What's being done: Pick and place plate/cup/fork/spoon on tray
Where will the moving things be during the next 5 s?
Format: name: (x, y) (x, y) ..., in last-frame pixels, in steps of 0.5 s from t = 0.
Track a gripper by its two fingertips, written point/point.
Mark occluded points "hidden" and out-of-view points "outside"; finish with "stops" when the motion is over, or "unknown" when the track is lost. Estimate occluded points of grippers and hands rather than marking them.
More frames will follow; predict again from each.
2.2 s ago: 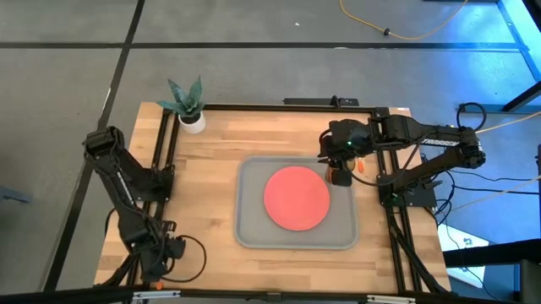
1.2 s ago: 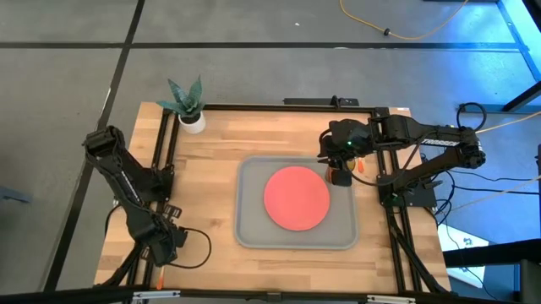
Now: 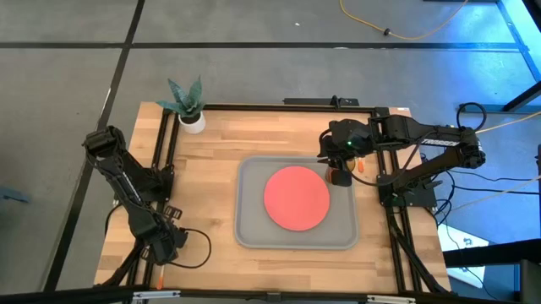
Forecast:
spoon with orange handle: (162, 266) (161, 266) (161, 266) (168, 263) (180, 256) (194, 241) (211, 226) (229, 213) (240, 206) (248, 204) (252, 203)
robot's left gripper: (168, 237)/(166, 239) (168, 237)/(167, 239) (168, 237)/(167, 239) (169, 237)/(169, 237) (177, 230)/(177, 230) (186, 217)/(186, 217) (200, 204)/(200, 204) (225, 188)/(225, 188) (240, 182)/(240, 182) (249, 182)/(249, 182) (254, 182)/(254, 182)

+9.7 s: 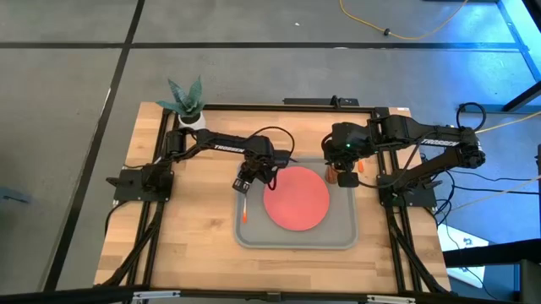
robot's left gripper: (245, 177)/(244, 179) (249, 174)/(248, 176) (264, 176)/(263, 178) (265, 175)/(264, 178) (265, 174)/(264, 177) (265, 166)/(264, 168) stops
robot's right gripper: (326, 165)/(325, 160) (326, 163)/(326, 159) (344, 129)/(347, 125) (360, 107)/(363, 105) (358, 112)/(361, 110) (361, 128)/(364, 126) (357, 139)/(360, 138) (363, 150)/(367, 150) (358, 145)/(361, 145) stops

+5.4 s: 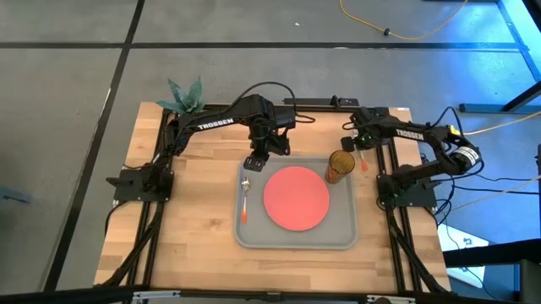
robot's left gripper: (265, 163)/(264, 165) (265, 163)/(264, 165) (265, 163)/(264, 165) (260, 152)/(259, 155) (250, 138)/(249, 141) (245, 132)/(244, 135) (246, 142)/(244, 145) (256, 150)/(254, 152) (260, 155)/(258, 156) (267, 160)/(265, 162) (270, 162)/(267, 163)
robot's right gripper: (359, 147)/(359, 147) (355, 145)/(355, 145) (360, 132)/(360, 132) (352, 125)/(352, 125) (324, 131)/(324, 131) (300, 148)/(300, 148) (293, 165)/(293, 165) (292, 173)/(292, 173) stops

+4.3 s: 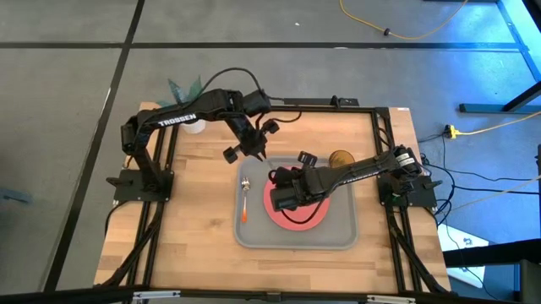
fork with orange handle: hidden hidden hidden hidden hidden hidden (270, 176) (255, 203) (245, 215) (251, 211) (254, 209)
robot's left gripper: (266, 158)/(263, 160) (269, 162)/(266, 164) (270, 162)/(267, 164) (268, 166)/(268, 167) (267, 159)/(267, 159) (257, 156)/(257, 156) (251, 170)/(251, 170) (239, 192)/(239, 192) (231, 201)/(231, 201) (239, 197)/(239, 197) (243, 193)/(243, 193)
robot's right gripper: (291, 174)/(291, 174) (290, 174)/(290, 174) (290, 174)/(290, 174) (290, 174)/(290, 174) (290, 174)/(290, 174) (296, 173)/(296, 173) (298, 164)/(298, 164) (308, 153)/(308, 153) stops

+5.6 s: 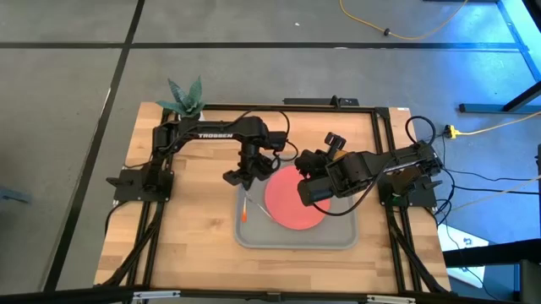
robot's left gripper: (248, 190)/(247, 190) (246, 188)/(246, 188) (239, 185)/(238, 186) (242, 182)/(241, 183) (244, 184)/(243, 185) (243, 184)/(243, 185) (244, 182)/(243, 183) (244, 182)/(243, 183) (241, 181)/(239, 183) (242, 170)/(241, 172) (221, 171)/(220, 174)
robot's right gripper: (309, 155)/(309, 155) (309, 155)/(309, 155) (309, 156)/(309, 155) (309, 157)/(309, 156) (309, 157)/(309, 157) (309, 157)/(309, 157) (309, 158)/(309, 158) (309, 159)/(309, 158) (313, 164)/(313, 163) (311, 186)/(311, 185) (282, 196)/(283, 193)

